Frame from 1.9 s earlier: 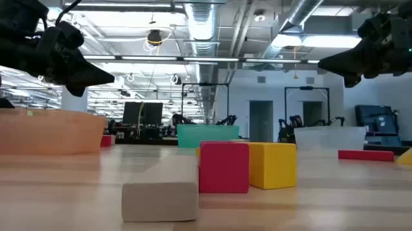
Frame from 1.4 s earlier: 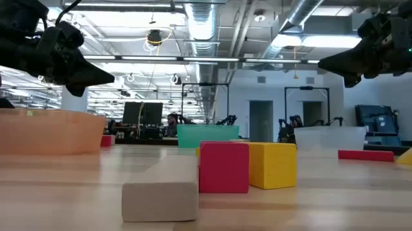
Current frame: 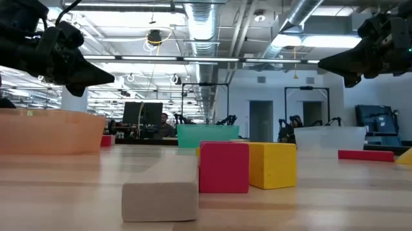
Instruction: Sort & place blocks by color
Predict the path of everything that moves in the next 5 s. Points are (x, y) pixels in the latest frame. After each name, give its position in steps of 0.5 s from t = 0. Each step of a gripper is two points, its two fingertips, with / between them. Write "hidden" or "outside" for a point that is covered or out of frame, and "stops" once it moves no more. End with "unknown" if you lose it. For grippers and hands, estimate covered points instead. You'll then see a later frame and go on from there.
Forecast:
small natural wood block: (240, 144) (240, 144) (240, 144) (240, 144) (240, 144) (240, 144) (240, 144) (240, 144) (239, 128) (232, 112) (220, 112)
robot's left gripper: (114, 81)/(114, 81) (115, 79)/(115, 79) (120, 9)/(120, 9) (153, 25)/(153, 24) (139, 41)/(143, 37) (136, 48)/(140, 41) (136, 49)/(139, 42) (135, 50)/(139, 43) stops
robot's right gripper: (320, 66)/(318, 69) (320, 66)/(318, 69) (319, 39)/(318, 42) (298, 20)/(298, 23) (252, 41)/(256, 48) (239, 91)/(256, 97) (236, 126)/(255, 128) (233, 146)/(252, 146) (239, 146)/(247, 146) (216, 97)/(223, 100) (211, 103)/(216, 106)

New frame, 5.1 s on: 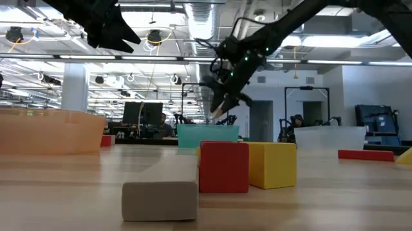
long red block: (104, 141) (104, 141) (104, 141) (104, 141) (104, 141) (104, 141) (98, 131) (84, 111) (70, 91) (47, 99) (36, 116)
robot's left gripper: (133, 52)/(139, 44) (132, 54)/(139, 45) (128, 60)/(137, 50) (110, 86)/(122, 80) (101, 116)/(97, 120) (109, 135)/(98, 139) (103, 144)/(98, 145) (116, 127)/(116, 127) (99, 81)/(99, 80) (60, 102)/(57, 101) (58, 109)/(48, 106)
robot's right gripper: (213, 111)/(219, 113) (213, 113)/(222, 116) (210, 99)/(221, 105) (239, 68)/(247, 76) (257, 57)/(263, 68) (260, 59)/(266, 66) (260, 58)/(266, 65) (263, 59)/(268, 65) (269, 60)/(273, 66) (262, 59)/(267, 65) (273, 61)/(277, 67)

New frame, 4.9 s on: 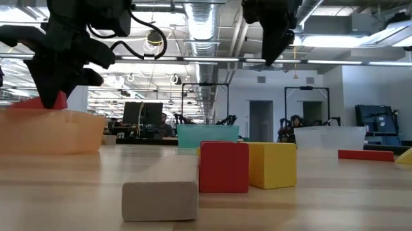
long red block: (37, 105) (33, 144) stops
yellow wedge block: (407, 157) (407, 157) (407, 157) (407, 157) (407, 153) (394, 125) (336, 78) (316, 85) (316, 107) hidden hidden
robot's left gripper: (55, 110)/(48, 108) (85, 92)/(73, 83) (149, 58)/(147, 41) (150, 61)/(148, 47) (150, 61)/(149, 46) (149, 64)/(147, 50) (149, 65)/(149, 52) stops
robot's right gripper: (266, 60)/(270, 66) (309, 73)/(311, 77) (392, 99)/(397, 103) outside outside (398, 117)/(397, 118) (322, 70)/(325, 73) (307, 84)/(312, 86) (308, 109)/(314, 109) (320, 129)/(331, 126) (317, 114)/(333, 113)

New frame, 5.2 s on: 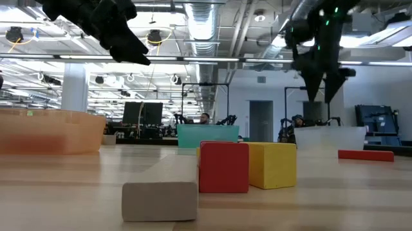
light natural wood block: hidden hidden hidden hidden hidden hidden (257, 80) (224, 104) (221, 119) hidden hidden
robot's left gripper: (150, 64)/(147, 54) (151, 62)/(145, 53) (152, 62)/(146, 53) (153, 60)/(149, 49) (151, 63)/(147, 51) (151, 63)/(147, 52) (151, 64)/(148, 51) (148, 69)/(151, 54) (147, 71)/(152, 56) (143, 74)/(148, 60) (135, 80)/(134, 64)
robot's right gripper: (312, 99)/(328, 101) (346, 61)/(360, 74) outside outside outside (410, 127)/outside (236, 63)/(241, 69) (219, 94)/(224, 98) (214, 104)/(222, 108) (222, 102)/(232, 107) (247, 100)/(247, 107)

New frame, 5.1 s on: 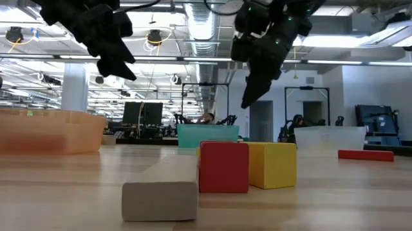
flat yellow block: (214, 152) (214, 152) (214, 152) (239, 132) (265, 112) (293, 108) (326, 128) (326, 134) (327, 141) (328, 147) (328, 147)
robot's left gripper: (135, 79)/(133, 63) (135, 77)/(131, 61) (133, 76)/(128, 59) (131, 78)/(125, 61) (131, 78)/(126, 61) (130, 83)/(134, 70) (133, 81)/(138, 70) (132, 83)/(139, 72) (131, 78)/(122, 62) (68, 56)/(15, 9) (0, 118)/outside
robot's right gripper: (245, 100)/(244, 107) (235, 124)/(228, 128) (224, 139)/(219, 139) (226, 162)/(226, 161) (253, 117)/(253, 119) (297, 98)/(301, 99) (317, 129)/(327, 128) (307, 121)/(321, 120) (285, 81)/(297, 85) (278, 68)/(286, 75) (278, 63)/(284, 71)

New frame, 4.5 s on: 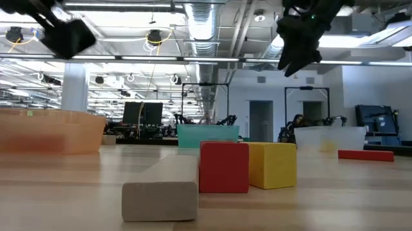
yellow rectangular block: hidden hidden hidden hidden hidden (11, 89) (76, 60) (142, 31) (195, 8) stops
robot's left gripper: (68, 56)/(15, 9) (0, 118)/outside outside outside outside outside (153, 66)/(153, 63) (199, 18)/(200, 11) (200, 16)/(201, 9) (201, 15)/(202, 8) (197, 24)/(201, 11)
robot's right gripper: (278, 68)/(286, 75) (278, 63)/(284, 71) (276, 60)/(284, 70) (273, 64)/(281, 74) (273, 64)/(281, 74) (273, 64)/(281, 74) (274, 49)/(277, 62) outside/(217, 9) outside/(202, 8) outside/(202, 3) outside/(206, 0)

